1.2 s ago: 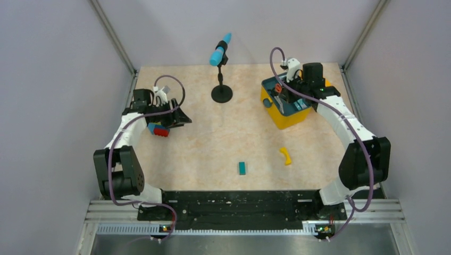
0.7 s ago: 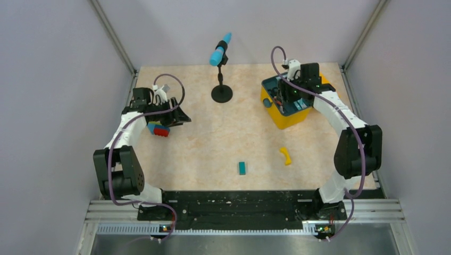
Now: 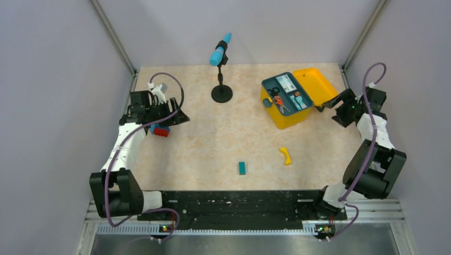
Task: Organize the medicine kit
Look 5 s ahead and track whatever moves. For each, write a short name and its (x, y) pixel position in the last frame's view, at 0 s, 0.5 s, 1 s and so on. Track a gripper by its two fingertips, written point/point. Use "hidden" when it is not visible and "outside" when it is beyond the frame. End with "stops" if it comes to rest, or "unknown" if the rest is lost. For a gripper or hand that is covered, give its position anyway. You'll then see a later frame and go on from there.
yellow medicine box: (295, 97) (295, 97) (295, 97) (291, 98) (286, 99) (283, 99) (280, 103) (258, 119) (251, 123) stops
robot's left gripper: (179, 121)/(189, 118) (179, 119)/(189, 119) (177, 125)/(187, 126) (178, 125)/(188, 127) (184, 134)/(193, 136) (193, 137)/(200, 134) (195, 132)/(202, 126) (205, 131)/(212, 122) (218, 133)/(224, 125) (231, 131)/(235, 126) (230, 134)/(234, 130)
robot's right gripper: (324, 104)/(333, 116) (327, 98)/(330, 111) (328, 92)/(330, 104) (330, 83)/(331, 92) (306, 78)/(310, 83) (303, 67)/(312, 70) (279, 82)/(288, 82) (260, 100)/(270, 101) (249, 103)/(258, 105) (248, 105)/(258, 106) (248, 114)/(260, 113)

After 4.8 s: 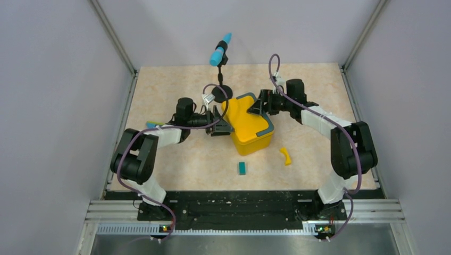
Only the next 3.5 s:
robot's left gripper: (230, 133)/(234, 129) (228, 134)/(233, 132) (231, 130)/(235, 127) (230, 132)/(233, 130) (227, 133)/(231, 132) (227, 133)/(231, 132) (222, 133)/(228, 132) (194, 120)/(206, 123)
robot's right gripper: (248, 112)/(259, 111) (248, 114)/(260, 113) (248, 114)/(259, 113) (247, 115)/(258, 113) (247, 115)/(258, 113) (247, 115)/(258, 113) (247, 114)/(258, 113) (269, 102)/(284, 101)

